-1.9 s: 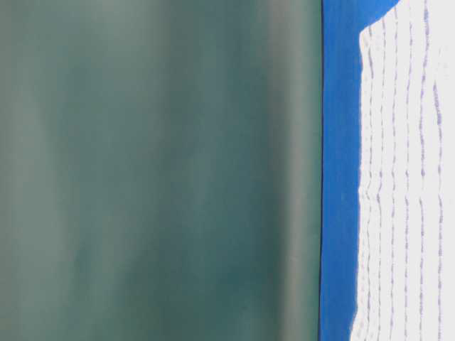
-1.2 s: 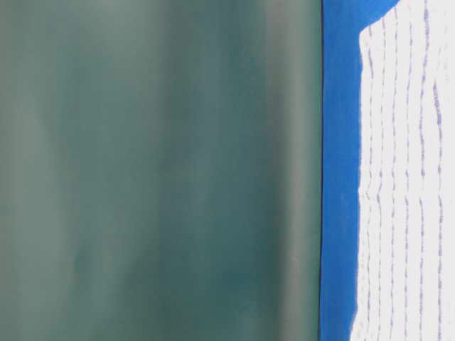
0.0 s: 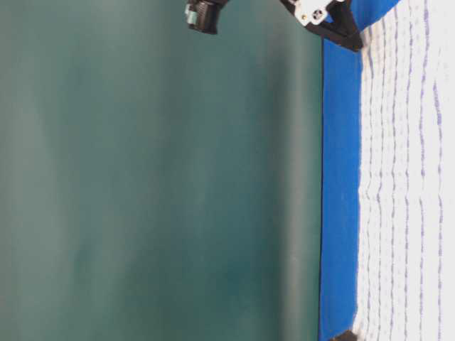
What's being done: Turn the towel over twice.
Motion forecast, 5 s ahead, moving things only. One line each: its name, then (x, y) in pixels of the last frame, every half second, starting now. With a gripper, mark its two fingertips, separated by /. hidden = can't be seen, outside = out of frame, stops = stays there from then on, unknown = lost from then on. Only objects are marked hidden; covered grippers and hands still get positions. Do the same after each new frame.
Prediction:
blue-striped white towel: (411, 178) (411, 178) (403, 180) (366, 183) (303, 191) (262, 195) (279, 195) (327, 191) (375, 185) (407, 180) (411, 179)
left gripper: (356, 338)/(350, 332) (362, 335)/(358, 330) (340, 330)/(337, 326) (264, 313)/(261, 308) (175, 307)/(172, 303) (135, 316)/(130, 313) (169, 330)/(162, 327) outside outside outside outside
right gripper: (357, 50)/(361, 45) (360, 48)/(364, 43) (343, 50)/(347, 46) (280, 59)/(283, 55) (204, 67)/(207, 64) (158, 58)/(161, 54) (158, 35)/(162, 30) outside outside outside outside

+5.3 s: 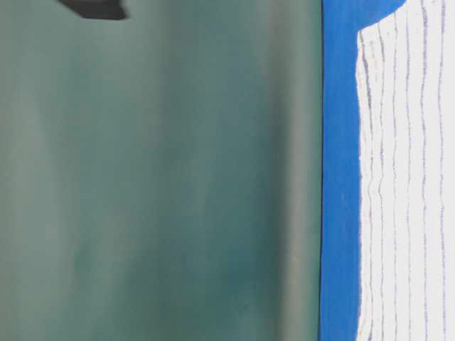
blue-striped white towel: (411, 179) (411, 179) (411, 179) (411, 179) (411, 179) (410, 179) (394, 180) (339, 181) (286, 183) (256, 185) (315, 182)
left gripper: outside outside outside outside outside (365, 339)/(360, 335) (330, 333)/(326, 328) (243, 315)/(240, 311) (186, 322)/(182, 318) (142, 327)/(136, 323) outside
right gripper: outside outside (224, 30)/(231, 22) (292, 51)/(296, 45) (357, 63)/(361, 56) (360, 61)/(364, 56) (335, 56)/(338, 51) (247, 58)/(250, 53) (194, 50)/(197, 45) (151, 43)/(155, 38) outside

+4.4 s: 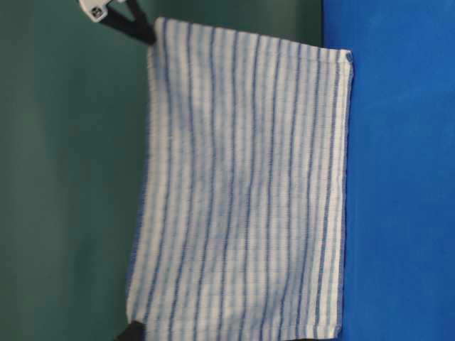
blue-striped white towel: (244, 185) (303, 183) (362, 180) (409, 178) stops

